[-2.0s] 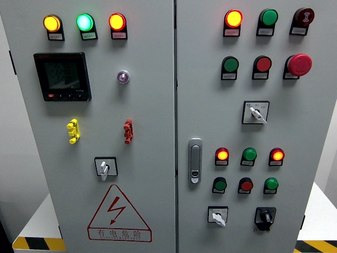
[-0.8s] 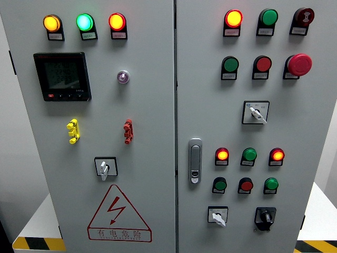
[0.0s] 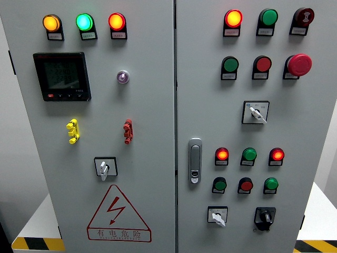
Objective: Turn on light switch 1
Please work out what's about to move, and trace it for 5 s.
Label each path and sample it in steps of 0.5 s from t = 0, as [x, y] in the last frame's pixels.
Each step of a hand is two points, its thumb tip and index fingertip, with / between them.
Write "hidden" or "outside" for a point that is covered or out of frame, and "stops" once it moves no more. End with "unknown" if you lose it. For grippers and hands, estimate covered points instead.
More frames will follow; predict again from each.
grey five-fingered robot hand: outside outside outside [112, 235]/[116, 226] [113, 210]/[114, 206] [109, 196]/[108, 195] [108, 186]/[106, 188] [104, 177]/[102, 181] [103, 173]/[101, 178] [105, 171]/[103, 175] [107, 170]/[104, 175]

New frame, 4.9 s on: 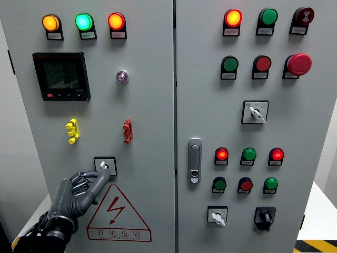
grey five-fingered robot hand: [107, 170]/[104, 176] [107, 169]/[104, 175] [107, 168]/[103, 175] [108, 166]/[104, 174] [106, 164]/[103, 173] stops

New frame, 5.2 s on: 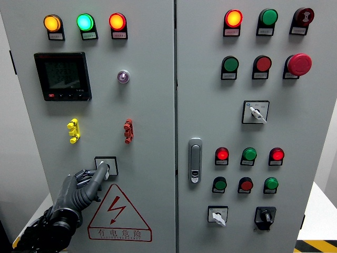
grey five-fingered robot hand: [104, 164]/[103, 173] [103, 164]/[102, 174] [100, 164]/[102, 174] [101, 164]/[101, 174] [107, 163]/[102, 174] [110, 165]/[102, 177] [104, 174]/[98, 184] [98, 207]/[91, 212] [95, 245]/[87, 245] outside outside

